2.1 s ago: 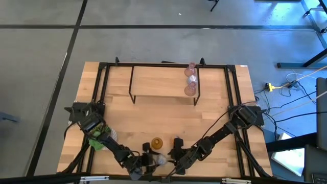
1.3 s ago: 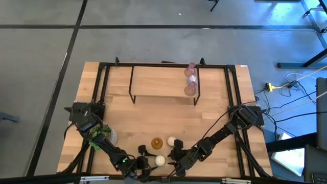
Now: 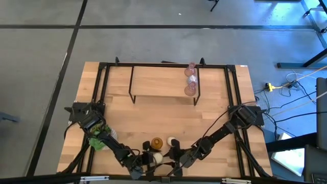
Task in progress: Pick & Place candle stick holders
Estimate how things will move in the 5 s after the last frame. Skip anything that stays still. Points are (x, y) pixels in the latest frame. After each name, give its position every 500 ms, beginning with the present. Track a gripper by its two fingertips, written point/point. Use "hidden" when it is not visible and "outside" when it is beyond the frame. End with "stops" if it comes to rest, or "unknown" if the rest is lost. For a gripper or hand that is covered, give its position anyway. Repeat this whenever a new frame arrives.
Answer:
white candle in silver holder: (157, 158) (155, 159) (155, 159) (156, 144) (159, 122) (165, 88) (166, 78) (167, 76) (173, 76) (175, 79) (176, 79)
white candle in gold holder: (172, 141) (168, 136) stops
robot's left gripper: (161, 152)/(163, 164) (161, 153)/(162, 165) (160, 154)/(161, 164) (161, 157)/(161, 169) (167, 114)/(168, 126) (171, 78)/(172, 87) (173, 75)/(173, 84) (173, 71)/(173, 80) (180, 74)/(180, 82) (182, 76)/(182, 84) (182, 76)/(182, 85)
robot's right gripper: (163, 164)/(163, 157) (163, 164)/(163, 158) (164, 167)/(164, 160) (169, 174)/(168, 167) (174, 176)/(173, 168) (178, 166)/(179, 159) (175, 142)/(176, 136) (183, 123)/(185, 117) (185, 118)/(186, 112) (190, 117)/(190, 112) (190, 117)/(191, 112)

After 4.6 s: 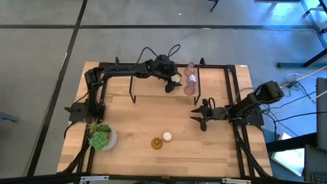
white candle in silver holder: (176, 79) (176, 79) (176, 79) (175, 79) (176, 79) (179, 80) (181, 80) stops
robot's left gripper: (181, 76)/(182, 85) (182, 75)/(182, 84) (181, 72)/(181, 82) (168, 70)/(168, 79) (171, 75)/(171, 82) (175, 79)/(175, 85) (176, 76)/(176, 83) (177, 76)/(177, 83) (178, 77)/(178, 83) (179, 77)/(179, 83) (175, 75)/(175, 82)

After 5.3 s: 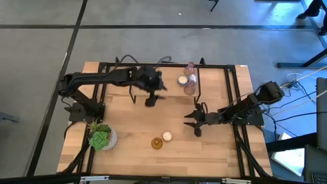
amber glass candlestick holder: (157, 143) (157, 143) (157, 143) (157, 143) (157, 143) (157, 143) (157, 142) (158, 136) (159, 129) (159, 119) (159, 119)
robot's left gripper: (167, 90)/(165, 98) (152, 121)/(150, 129) (154, 130)/(153, 139) (146, 134)/(146, 142) (149, 136)/(149, 144) (152, 155)/(149, 163) (160, 151)/(158, 157) (161, 141)/(162, 147) (161, 129)/(163, 135) (159, 126)/(160, 131) (160, 134)/(160, 140)
robot's right gripper: (184, 123)/(184, 117) (181, 135)/(181, 128) (184, 143)/(184, 136) (184, 141)/(184, 134) (180, 140)/(181, 132) (176, 142)/(176, 132) (176, 142)/(177, 132) stops

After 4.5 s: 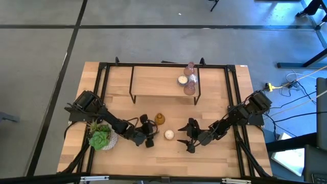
robot's left gripper: (159, 126)/(160, 131) (160, 134)/(160, 140) (160, 133)/(160, 140) (161, 133)/(162, 142) (162, 133)/(162, 142) (163, 131)/(164, 141) (163, 133)/(163, 142) (161, 132)/(162, 143) (162, 130)/(163, 141) stops
robot's right gripper: (177, 140)/(178, 130) (177, 139)/(178, 130) (170, 145)/(171, 135) (169, 141)/(170, 131) stops

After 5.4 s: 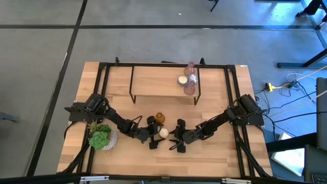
white candle in gold holder: (164, 133) (164, 132) (163, 132) (163, 132) (162, 132) (162, 132) (162, 131) (157, 139) (159, 133) (158, 97) (160, 83)
robot's left gripper: (164, 126)/(166, 139) (164, 125)/(166, 138) (164, 125)/(166, 138) (168, 127)/(170, 140) (167, 127)/(169, 140) (166, 128)/(168, 139) (166, 129)/(167, 138) (165, 135)/(165, 144) (168, 129)/(167, 139) (167, 93)/(168, 103) (168, 79)/(169, 88)

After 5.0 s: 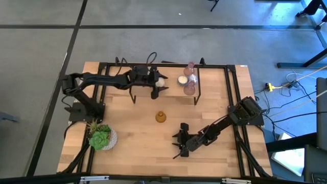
white candle in gold holder: (160, 83) (168, 81) (170, 80) stops
robot's left gripper: (168, 79)/(169, 88) (176, 78)/(177, 86) (177, 76)/(178, 84) (177, 77)/(178, 86) (177, 75)/(178, 85) (177, 74)/(178, 83) (172, 74)/(173, 84) (163, 75)/(164, 83) (163, 78)/(163, 80) (165, 79)/(165, 79) (166, 81)/(166, 81)

